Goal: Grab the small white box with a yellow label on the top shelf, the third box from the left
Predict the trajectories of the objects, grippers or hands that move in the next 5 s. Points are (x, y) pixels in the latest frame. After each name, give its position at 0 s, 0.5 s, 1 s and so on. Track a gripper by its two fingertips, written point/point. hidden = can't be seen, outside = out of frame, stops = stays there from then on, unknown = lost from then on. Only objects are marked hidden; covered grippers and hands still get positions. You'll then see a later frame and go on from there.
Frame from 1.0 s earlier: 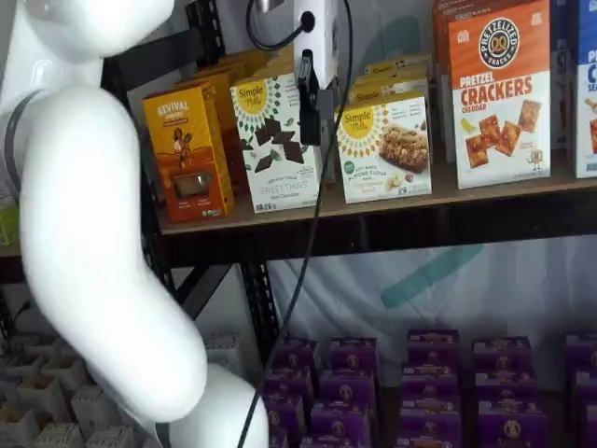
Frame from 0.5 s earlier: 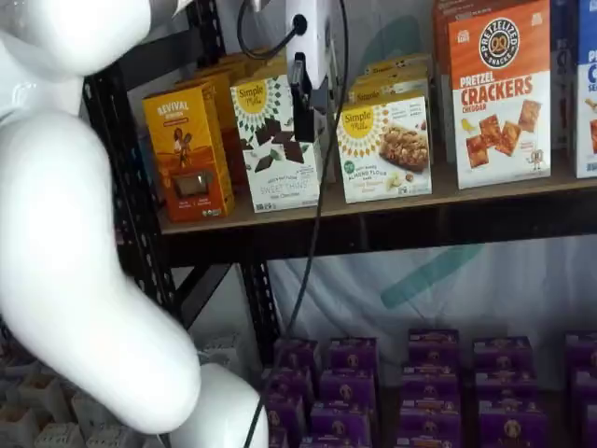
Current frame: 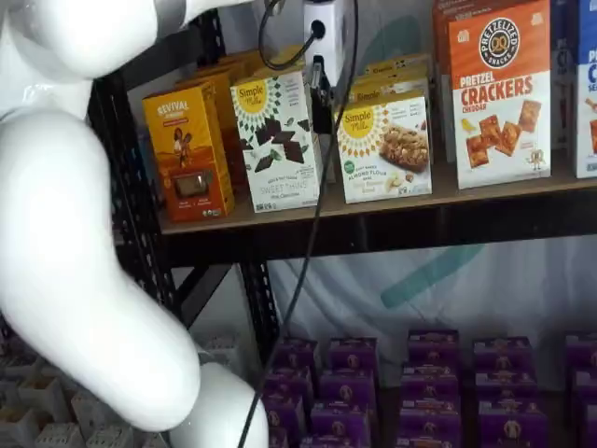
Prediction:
white and yellow almond flour bar box: (383, 148) (383, 148) (383, 148) (383, 148) (383, 148) (383, 149) (382, 149) (382, 150) (382, 151) (375, 153) (363, 164)
gripper: (325, 131)/(336, 92) (342, 131)/(351, 94) (351, 131)/(359, 101) (357, 134)/(364, 110) (356, 138)/(364, 117) (355, 140)/(362, 118) (355, 140)/(361, 121) (356, 138)/(361, 122) (356, 137)/(360, 125) (352, 136)/(355, 125) (336, 148)/(340, 137)

